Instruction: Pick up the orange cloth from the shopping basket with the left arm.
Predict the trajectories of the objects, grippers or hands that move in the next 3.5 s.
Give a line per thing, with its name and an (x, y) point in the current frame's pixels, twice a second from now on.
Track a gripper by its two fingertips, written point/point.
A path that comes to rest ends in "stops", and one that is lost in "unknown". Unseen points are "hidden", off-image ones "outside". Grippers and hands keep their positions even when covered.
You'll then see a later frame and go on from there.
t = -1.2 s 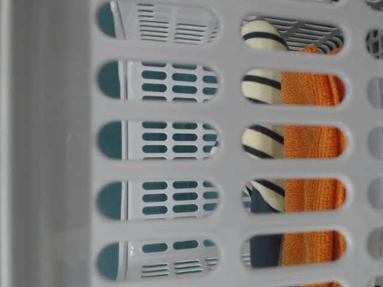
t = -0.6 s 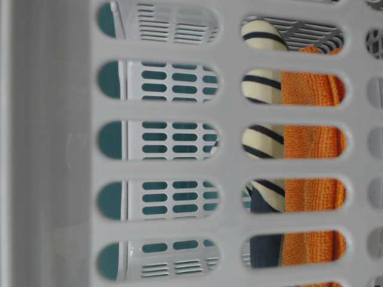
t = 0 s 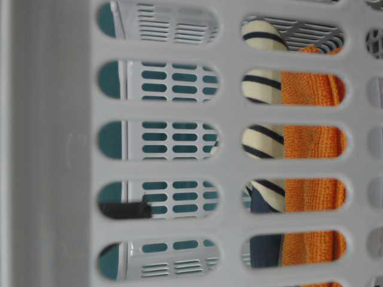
orange cloth: (316, 169) (316, 169) (316, 169) (318, 170) (268, 163) (219, 157) hidden hidden
robot gripper: (151, 212)/(147, 204) (229, 169)/(214, 182) (301, 166)/(283, 177) (353, 169)/(335, 174) (297, 165)/(288, 170) (241, 160)/(233, 166) outside outside

